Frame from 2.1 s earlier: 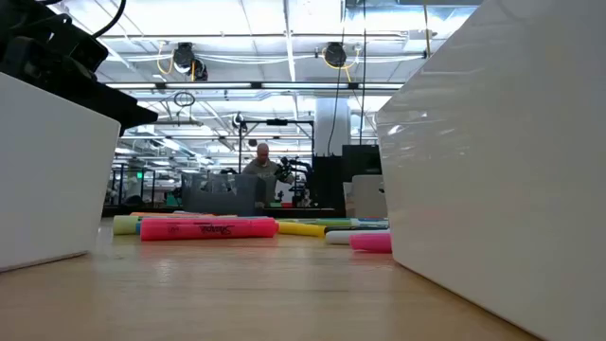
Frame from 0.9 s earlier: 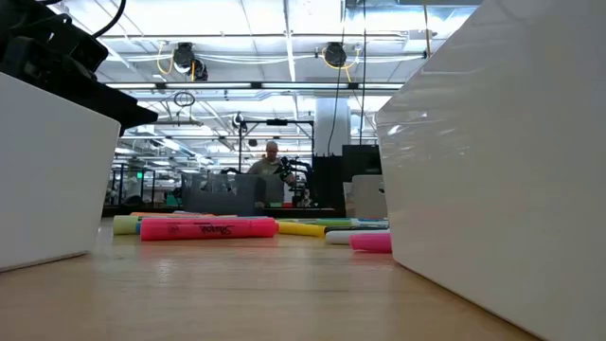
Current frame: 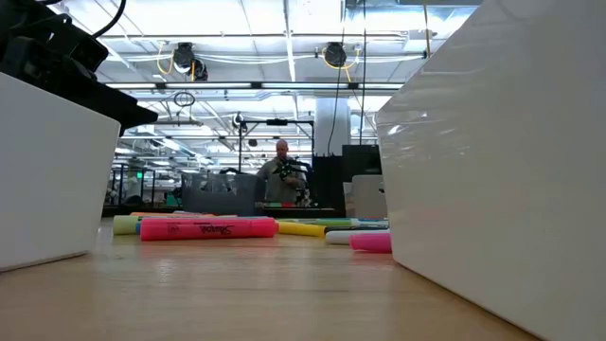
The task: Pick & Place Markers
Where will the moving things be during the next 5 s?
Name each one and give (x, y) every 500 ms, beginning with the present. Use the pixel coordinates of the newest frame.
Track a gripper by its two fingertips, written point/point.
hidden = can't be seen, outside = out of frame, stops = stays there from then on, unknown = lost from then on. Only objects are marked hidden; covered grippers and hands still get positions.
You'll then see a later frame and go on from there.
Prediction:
robot's right gripper: (483, 122)/(478, 125) (483, 122)/(478, 125) (483, 122)/(478, 125) (483, 122)/(478, 125) (483, 122)/(478, 125) (483, 122)/(478, 125) (483, 120)/(478, 124) (491, 110)/(484, 118) (466, 122)/(458, 128) (467, 213)/(454, 208) (482, 249)/(459, 238)

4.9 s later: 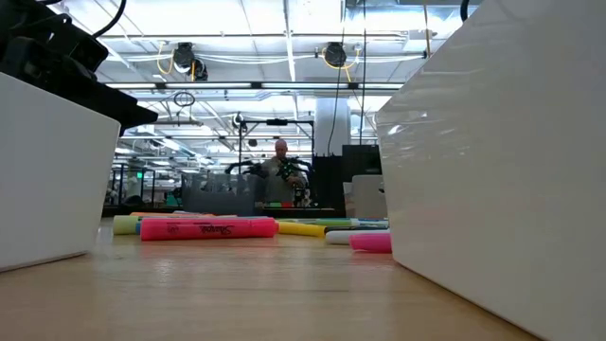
black pen: (377, 230) (377, 230) (377, 230) (374, 230) (388, 155) (386, 118) (386, 124) (398, 142) hidden hidden hidden
robot's right gripper: (478, 240)/(457, 230) (481, 252)/(458, 240) (492, 258)/(480, 254) (468, 242)/(466, 241) (448, 190)/(446, 190) (404, 136)/(403, 137) (388, 132)/(389, 132) (398, 168)/(399, 168) (390, 172)/(393, 172) (364, 145)/(366, 146) (367, 167)/(365, 165)

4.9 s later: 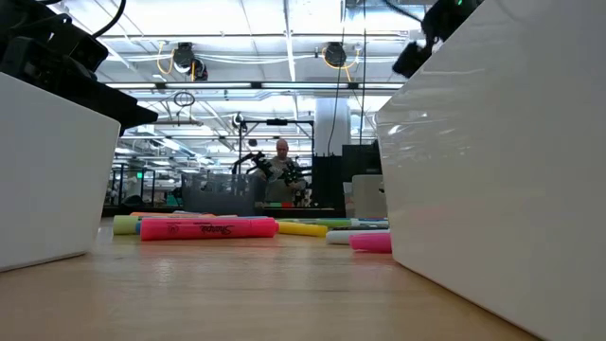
blue-capped marker: (365, 224) (365, 224) (365, 224) (365, 224) (364, 210) (357, 168) (366, 139) (386, 146) (386, 160) hidden hidden
robot's right gripper: (369, 157)/(367, 155) (372, 227)/(371, 221) (374, 236)/(372, 231) (381, 240)/(380, 240) (378, 230)/(378, 230) (370, 178)/(370, 178) (375, 151)/(376, 150) (385, 155)/(386, 155) (386, 168)/(387, 168) (383, 172)/(386, 172) (380, 171)/(383, 171)

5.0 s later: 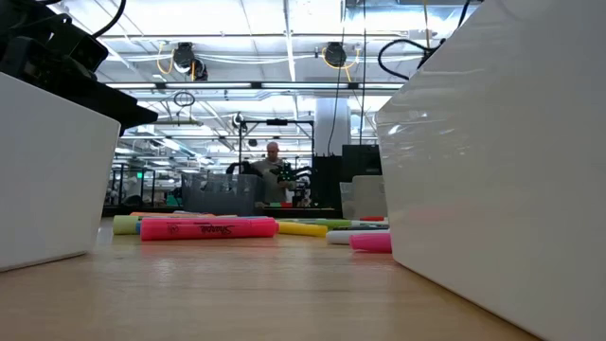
robot's right gripper: (380, 171)/(383, 171) (349, 115)/(350, 117) (344, 138)/(344, 138) (343, 206)/(343, 202) (360, 240)/(357, 235) (381, 255)/(378, 250) (375, 251)/(372, 246) (371, 248)/(368, 244) stops

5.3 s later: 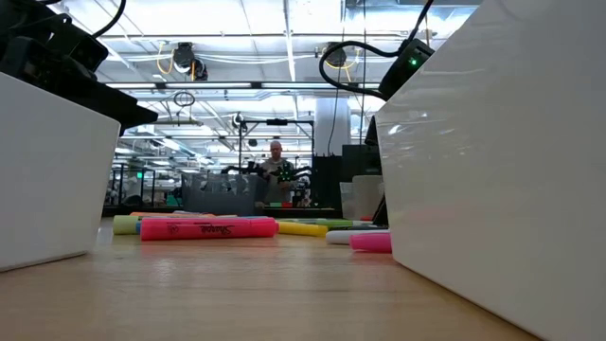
green-capped marker: (362, 224) (362, 224) (362, 224) (365, 224) (369, 224) (369, 204) (368, 202) (366, 199) (357, 170) (376, 127) (391, 135)
robot's right gripper: (368, 244)/(367, 242) (368, 244)/(367, 242) (368, 244)/(367, 242) (368, 244)/(367, 242) (365, 236)/(364, 235) (362, 214)/(361, 213) (361, 211)/(361, 211) (359, 208)/(359, 207) (351, 185)/(351, 185) (369, 126)/(370, 126) (384, 146)/(385, 146)

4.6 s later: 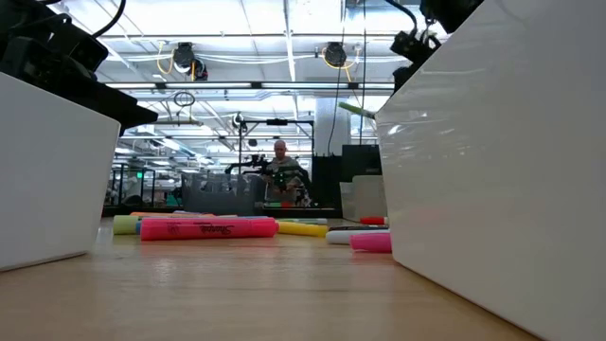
green-capped marker: (381, 118) (393, 139) (401, 150) (398, 160) (396, 160) (397, 162) hidden hidden hidden hidden hidden
robot's right gripper: (375, 126)/(376, 125) (386, 153)/(387, 153) (387, 156)/(389, 156) (378, 163)/(379, 163) (378, 162)/(379, 163) (379, 166)/(381, 166) (377, 166)/(382, 167) (352, 112)/(351, 118) (381, 97)/(368, 105) (444, 191)/(429, 188) (442, 200)/(428, 197)

